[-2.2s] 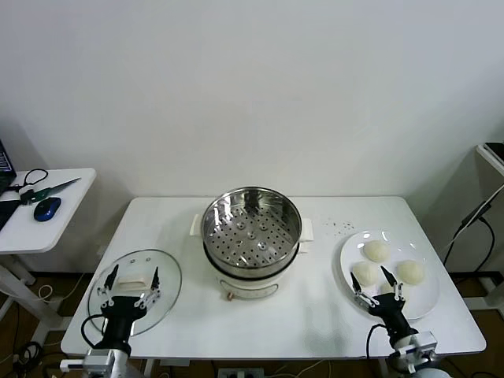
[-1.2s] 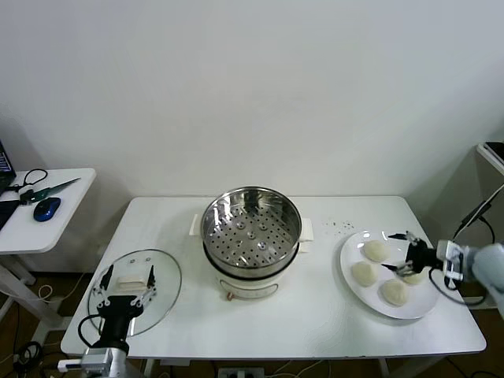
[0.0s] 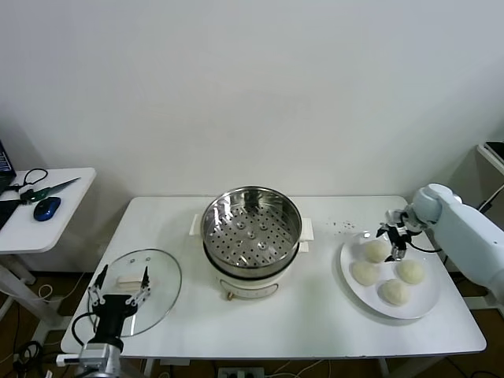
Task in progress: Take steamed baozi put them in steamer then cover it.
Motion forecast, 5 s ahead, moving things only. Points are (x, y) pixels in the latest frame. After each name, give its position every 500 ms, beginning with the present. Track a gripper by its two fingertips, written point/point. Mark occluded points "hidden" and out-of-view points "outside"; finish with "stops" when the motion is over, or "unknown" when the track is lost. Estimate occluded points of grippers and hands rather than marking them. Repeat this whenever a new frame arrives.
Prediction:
white baozi: (376, 250) (376, 250) (374, 248) (340, 220) (298, 186) (263, 194) (249, 213) stops
robot's left gripper: (107, 264)/(146, 265) (107, 266)/(146, 267) (106, 266)/(145, 267) (107, 268)/(146, 270) (108, 273)/(147, 274) (106, 274)/(145, 275) (107, 278)/(146, 280) (109, 280)/(147, 281) stops
robot's right gripper: (377, 240)/(385, 264) (375, 243)/(383, 266) (375, 239)/(382, 260) (345, 190)/(357, 211) (280, 174)/(303, 188) (246, 198)/(272, 201) (239, 215)/(264, 215) (237, 211)/(265, 211) (268, 185)/(295, 196) (339, 209)/(354, 236) (366, 253)/(375, 280)

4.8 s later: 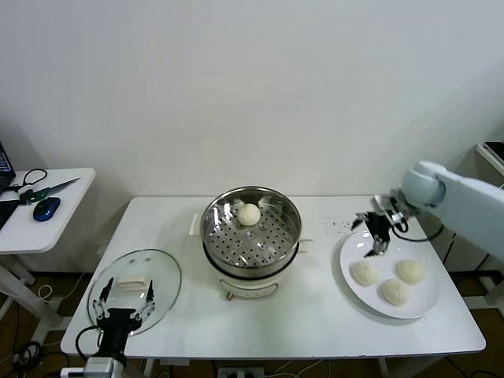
white baozi: (365, 273) (365, 273) (364, 272) (365, 270) (325, 235) (285, 201) (247, 207) (231, 229) (229, 235) stops
robot's left gripper: (113, 277)/(151, 279) (111, 280)/(150, 282) (112, 281)/(150, 283) (112, 281)/(150, 283) (116, 280)/(154, 282) (124, 275)/(162, 278) (123, 275)/(161, 279) (123, 275)/(161, 279) (124, 275)/(162, 278) (125, 274)/(163, 278) (121, 273)/(159, 277)
robot's right gripper: (359, 240)/(370, 268) (367, 260)/(375, 286) (365, 263)/(371, 289) (366, 259)/(371, 283) (349, 206)/(354, 229) (288, 176)/(292, 199) (242, 202)/(247, 225) (231, 222)/(235, 245) (232, 223)/(236, 249) (264, 201)/(270, 227) (335, 219)/(343, 247)

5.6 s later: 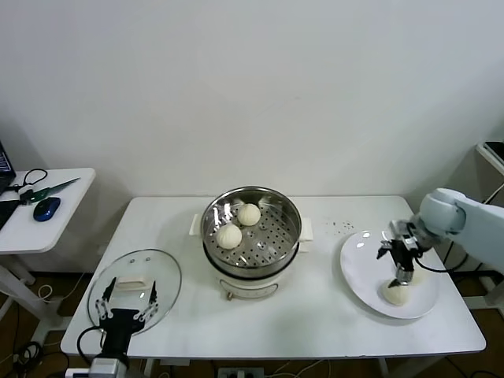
white baozi: (395, 292) (395, 292) (393, 285) (377, 255) (361, 225) (321, 217) (265, 225) (260, 235) (256, 245) (252, 254) (252, 254)
robot's left gripper: (116, 277)/(154, 280) (116, 282)/(154, 285) (116, 283)/(154, 286) (116, 283)/(154, 287) (117, 285)/(155, 288) (115, 286)/(154, 290) (111, 288)/(150, 291) (111, 287)/(149, 291) (111, 288)/(149, 291) (112, 284)/(150, 288) (114, 281)/(152, 284)
robot's right gripper: (383, 264)/(394, 292) (396, 279)/(407, 308) (393, 280)/(404, 308) (390, 277)/(400, 302) (360, 227)/(378, 248) (300, 191)/(326, 203) (251, 229)/(279, 230) (240, 256)/(268, 253) (236, 253)/(267, 250) (262, 207)/(290, 220) (344, 207)/(360, 233)

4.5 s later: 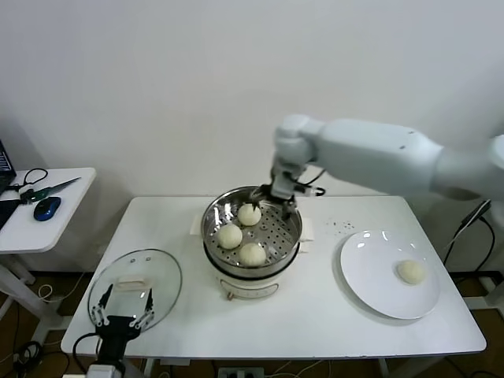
white baozi: (410, 272) (410, 272) (410, 272) (410, 270) (409, 269) (409, 267) (372, 247) (326, 221) (280, 195) (272, 219) (272, 230)
robot's left gripper: (112, 284)/(150, 288) (114, 281)/(152, 284) (111, 286)/(150, 289) (112, 288)/(150, 291) (112, 289)/(151, 292) (113, 289)/(152, 292) (119, 287)/(158, 291) (130, 282)/(168, 287) (137, 282)/(174, 289) (139, 279)/(176, 286) (140, 277)/(176, 284)
robot's right gripper: (262, 207)/(290, 220) (344, 207)/(360, 233) (391, 243)/(403, 269) (406, 258)/(417, 285) (409, 262)/(419, 288) (408, 260)/(416, 283) (387, 225)/(393, 246) (331, 176)/(335, 198) (282, 188)/(286, 210) (275, 214)/(280, 235) (272, 220)/(278, 244)

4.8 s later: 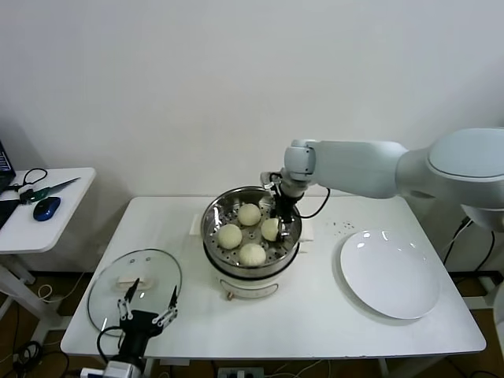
glass lid with white handle: (135, 292) (135, 292) (135, 292) (135, 292) (135, 292) (135, 292) (135, 292) (135, 292) (134, 290) (132, 285) (116, 271)
robot's left gripper: (139, 278)/(176, 285) (139, 275)/(176, 282) (134, 271)/(171, 277) (122, 264)/(161, 271) (112, 259)/(148, 272) (128, 270)/(142, 291) (136, 270)/(139, 290) (130, 260)/(132, 279) (131, 256)/(134, 268) (133, 258)/(134, 261) (118, 244)/(119, 246)
robot's right gripper: (273, 221)/(279, 242) (272, 217)/(278, 242) (274, 189)/(278, 215) (288, 167)/(279, 194) (319, 179)/(299, 199) (355, 208)/(330, 221) (379, 236)/(352, 244) (384, 245)/(356, 253) (381, 249)/(353, 258) (379, 248)/(352, 258) (384, 245)/(357, 255)

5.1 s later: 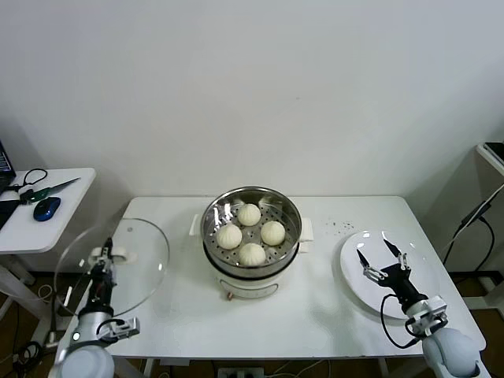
glass lid with white handle: (112, 268) (124, 237) (187, 223) (219, 222) (242, 223) (251, 225) stops
robot's left gripper: (112, 239)/(113, 240) (117, 205)/(118, 207) (185, 192)/(186, 194) (234, 186)/(234, 188) (251, 191)/(251, 193) (249, 193)/(249, 195) (249, 197)/(249, 199) (248, 197)/(248, 200) (245, 194)/(247, 211) (223, 196)/(231, 219) (143, 217)/(171, 234)
robot's right gripper: (384, 245)/(357, 254) (383, 242)/(356, 252) (388, 240)/(361, 250) (394, 244)/(367, 254) (395, 246)/(368, 255) (395, 246)/(368, 256) (394, 245)/(367, 255) (393, 246)/(366, 256) (395, 246)/(368, 256) stops

